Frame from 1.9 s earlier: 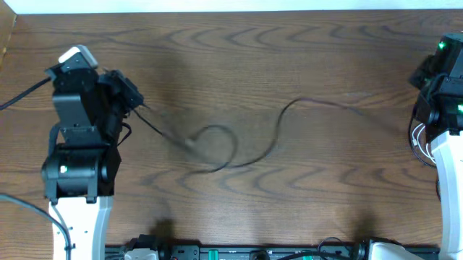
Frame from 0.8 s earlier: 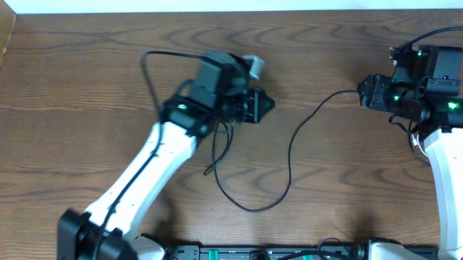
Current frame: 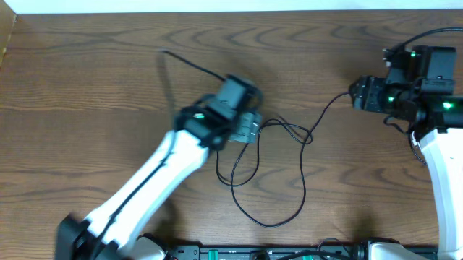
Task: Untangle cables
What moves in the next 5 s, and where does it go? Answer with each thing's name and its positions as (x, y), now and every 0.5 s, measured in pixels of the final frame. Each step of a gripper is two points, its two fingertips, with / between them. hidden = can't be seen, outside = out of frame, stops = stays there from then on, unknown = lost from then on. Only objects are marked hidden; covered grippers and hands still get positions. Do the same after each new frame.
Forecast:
long black cable: (289, 148) (269, 153) (279, 152) (279, 152) (281, 151) (289, 148) (289, 150) (289, 150) (289, 151) (289, 152) (293, 146)
robot's left gripper: (223, 116)/(253, 124) (144, 125)/(177, 115) (137, 128)/(169, 117) stops
robot's right gripper: (349, 88)/(375, 92) (283, 119)/(310, 115) (233, 150)/(266, 153) (231, 153)/(258, 161) (256, 156)/(260, 158) (281, 116)/(292, 118) (263, 140)/(263, 140) (262, 152)/(262, 152) (248, 157)/(270, 162) (246, 166)/(265, 171) (256, 168)/(256, 168)

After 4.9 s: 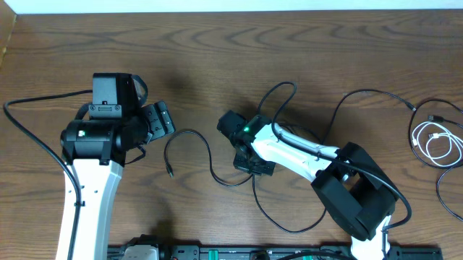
long black cable: (289, 152) (310, 123) (383, 96) (425, 106) (418, 106) (411, 110) stops
robot's left gripper: (137, 129)/(169, 117) (137, 128)/(169, 116) (137, 128)/(169, 116) (137, 128)/(169, 116) (137, 117)/(170, 106) (148, 143)/(186, 140) (140, 145)/(181, 140) (130, 160)/(172, 155) stops
robot's right gripper: (255, 169)/(255, 169) (277, 105)/(277, 105) (426, 73)/(426, 73) outside (459, 77)/outside (364, 98)/(401, 102) (353, 121)/(392, 121) (356, 147)/(398, 147) (357, 137)/(400, 137) (364, 113)/(417, 104) (353, 136)/(404, 129)

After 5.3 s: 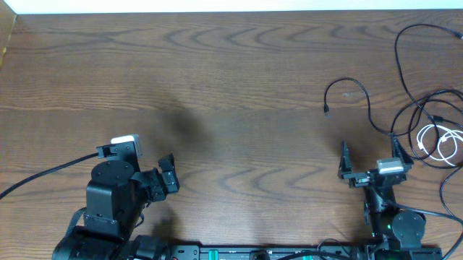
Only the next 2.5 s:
robot's left gripper: (130, 162)/(172, 156) (130, 162)/(172, 156) (130, 162)/(172, 156) (118, 161)/(159, 152) (124, 150)/(161, 144) (130, 148)/(168, 145)
robot's right gripper: (345, 140)/(390, 134) (339, 148)/(381, 141) stops

